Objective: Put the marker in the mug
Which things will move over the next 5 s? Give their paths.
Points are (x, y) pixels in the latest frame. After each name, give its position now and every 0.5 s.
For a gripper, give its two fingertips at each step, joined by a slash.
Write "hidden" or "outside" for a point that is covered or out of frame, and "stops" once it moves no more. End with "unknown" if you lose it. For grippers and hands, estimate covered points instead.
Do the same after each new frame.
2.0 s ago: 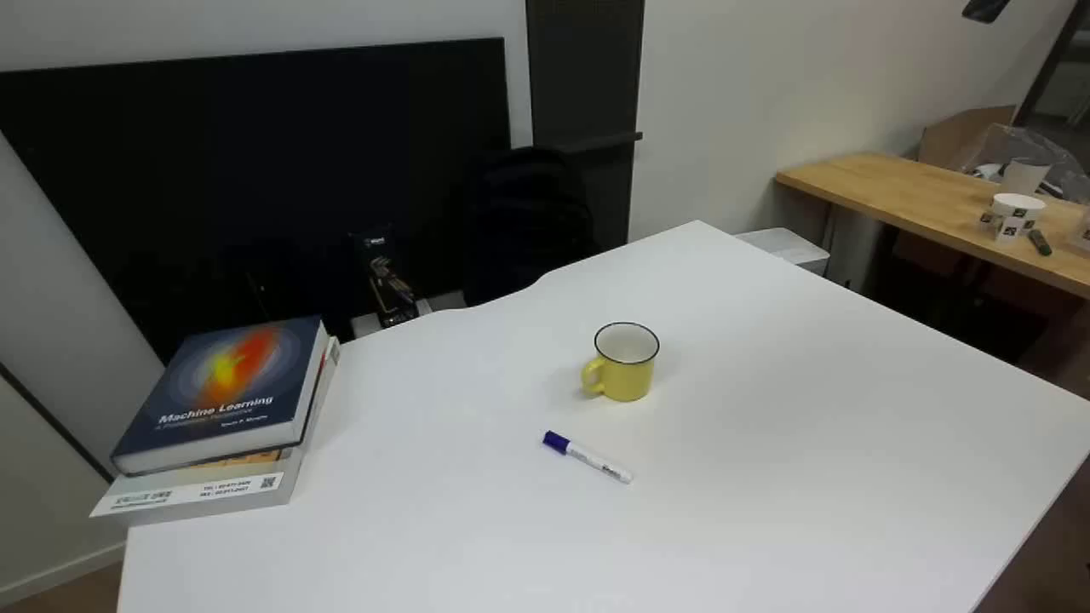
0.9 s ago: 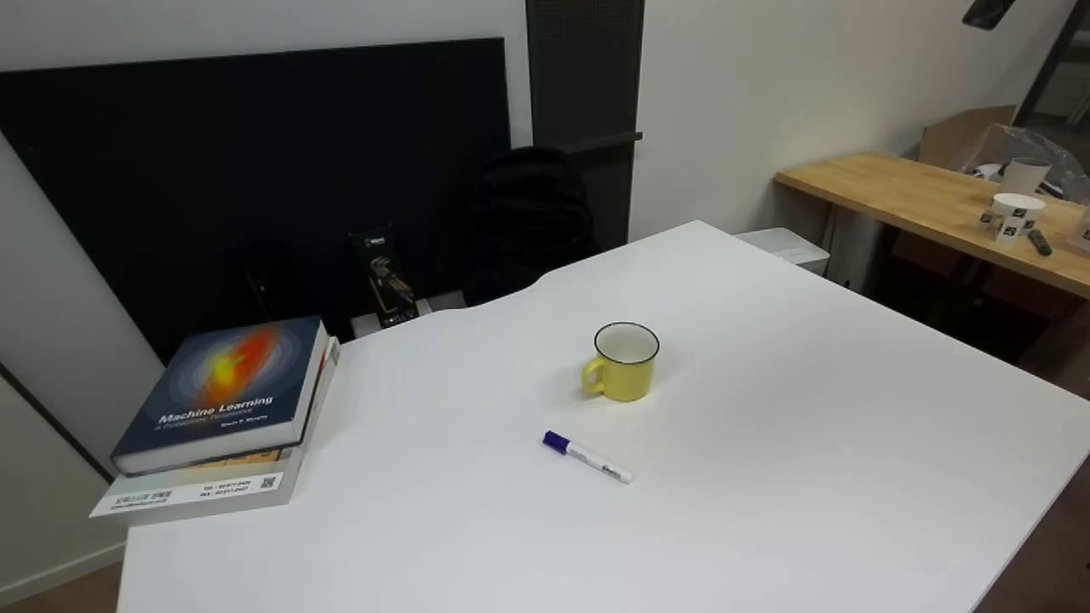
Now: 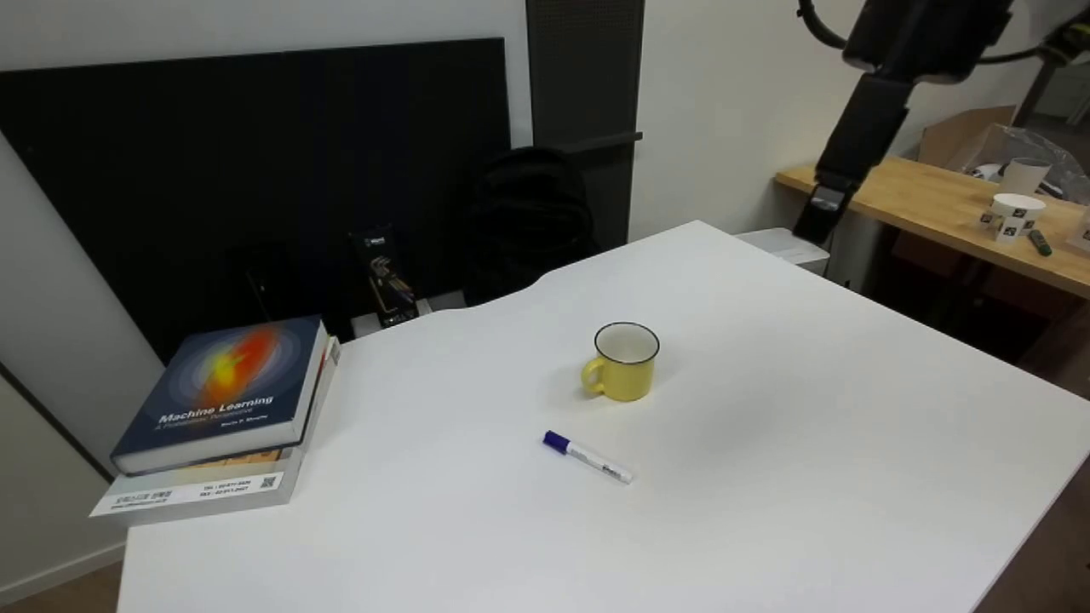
gripper: (821, 219)/(807, 236) (735, 284)/(710, 323) (706, 326)/(690, 380) (701, 355)/(688, 409) (703, 363)/(691, 417) (703, 363)/(691, 417) (708, 383)/(699, 439) (691, 398)/(678, 450) (636, 403)/(618, 452) (619, 410)/(594, 458) (627, 427)/(596, 476)

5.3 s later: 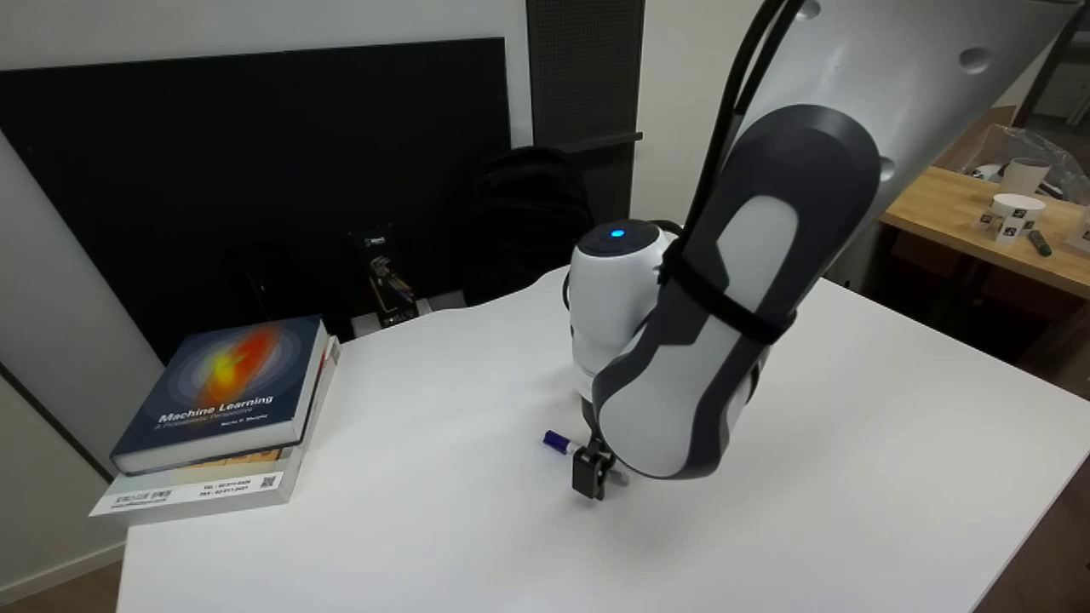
white marker with blue cap: (588, 456) (593, 446) (599, 435) (597, 394) (566, 354) (586, 321) (628, 305) (640, 306) (633, 312) (619, 316) (609, 324)
gripper: (626, 441)/(595, 491) (624, 453)/(602, 488) (624, 454)/(617, 465) (627, 408)/(619, 418) (593, 365)/(585, 375) (613, 332)/(604, 341) (658, 317)/(648, 322) (666, 324)/(653, 324) (654, 332)/(640, 328) (635, 333)/(623, 326) (621, 342)/(609, 334)

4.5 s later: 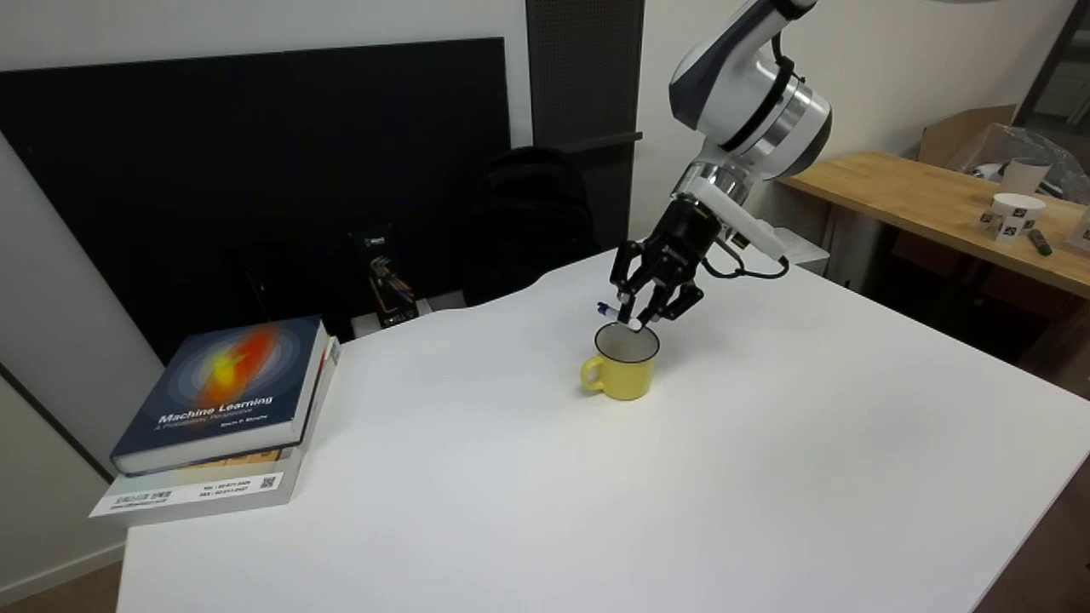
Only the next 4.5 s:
white marker with blue cap: (618, 317) (609, 325) (611, 331) (618, 338) (631, 344) (640, 342) (636, 349) (632, 357) stops
gripper: (634, 334)/(622, 326) (620, 342)/(608, 333) (622, 345)/(610, 336) (629, 358)/(616, 348) (648, 362)/(636, 353) (662, 356)/(650, 346) (655, 366)/(644, 356) (655, 379)/(627, 354) (661, 368)/(610, 338) (648, 336)/(594, 329)

